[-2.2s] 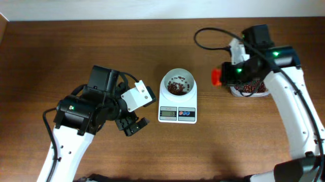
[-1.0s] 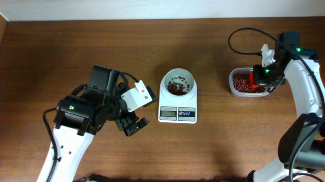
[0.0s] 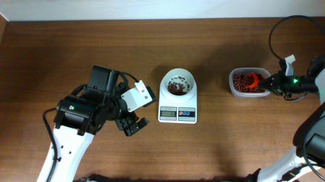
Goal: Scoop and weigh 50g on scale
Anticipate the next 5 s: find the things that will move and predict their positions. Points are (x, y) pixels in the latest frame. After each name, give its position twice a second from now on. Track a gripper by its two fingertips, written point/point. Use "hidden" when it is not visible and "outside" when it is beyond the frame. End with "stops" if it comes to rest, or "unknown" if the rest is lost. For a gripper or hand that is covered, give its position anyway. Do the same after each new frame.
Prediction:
red measuring scoop: (257, 82) (251, 79) (223, 76) (206, 76) (199, 78) (192, 80) (188, 80) (187, 78) (190, 82) (189, 79) (188, 76)
robot's right gripper: (258, 84)/(258, 84) (268, 85)/(268, 85) (250, 78)/(250, 78) (200, 78)/(200, 78) (193, 82)/(193, 82) (193, 81)/(193, 81) (191, 82)/(191, 82) (191, 80)/(191, 80) (193, 84)/(193, 84) (193, 80)/(193, 80) (191, 79)/(191, 79)

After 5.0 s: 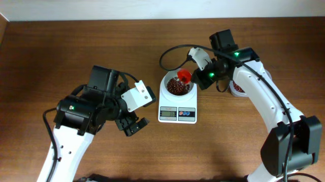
red measuring scoop: (188, 76) (188, 73) (192, 67) hidden hidden hidden hidden (260, 78) (237, 74) (192, 82) (190, 81)
robot's right gripper: (191, 79)/(191, 79) (189, 80)/(189, 80) (189, 78)/(189, 78) (259, 75)/(260, 75) (257, 86)/(257, 86) (247, 86)/(247, 86) (256, 85)/(256, 85) (263, 84)/(263, 84) (231, 76)/(231, 76) (194, 84)/(195, 84) (192, 82)/(192, 82)

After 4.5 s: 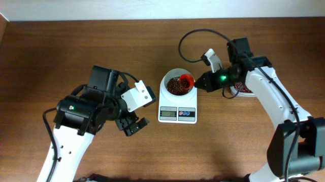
red measuring scoop: (192, 82) (190, 81) (188, 81) (188, 80) (190, 78) (191, 78) (191, 79) (190, 80) (190, 78) (213, 77) (251, 77)
robot's right gripper: (194, 84)/(195, 84) (192, 82)/(192, 82) (189, 81)/(189, 81) (193, 81)/(193, 81) (193, 80)/(193, 79) (193, 80)/(193, 80) (193, 83)/(193, 82) (193, 83)/(193, 83) (192, 82)/(192, 82) (192, 79)/(192, 79) (231, 73)/(231, 73)

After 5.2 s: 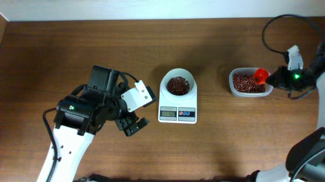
red measuring scoop: (266, 77) (254, 104) (240, 123) (230, 130) (232, 134) stops
robot's left gripper: (135, 97)/(149, 122) (135, 96)/(149, 122) (135, 96)/(149, 121) (135, 96)/(149, 121) (135, 96)/(149, 121) (135, 96)/(149, 121) (135, 96)/(149, 121) (135, 96)/(149, 121) (135, 96)/(149, 121) (135, 96)/(148, 121) (105, 107)/(132, 118)
robot's right gripper: (265, 80)/(265, 80) (266, 91)/(266, 91) (232, 125)/(232, 126) (234, 129)/(246, 141) (256, 104)/(277, 120) (253, 132)/(284, 135) (227, 119)/(253, 106) (238, 109)/(265, 106) (241, 110)/(268, 110) stops

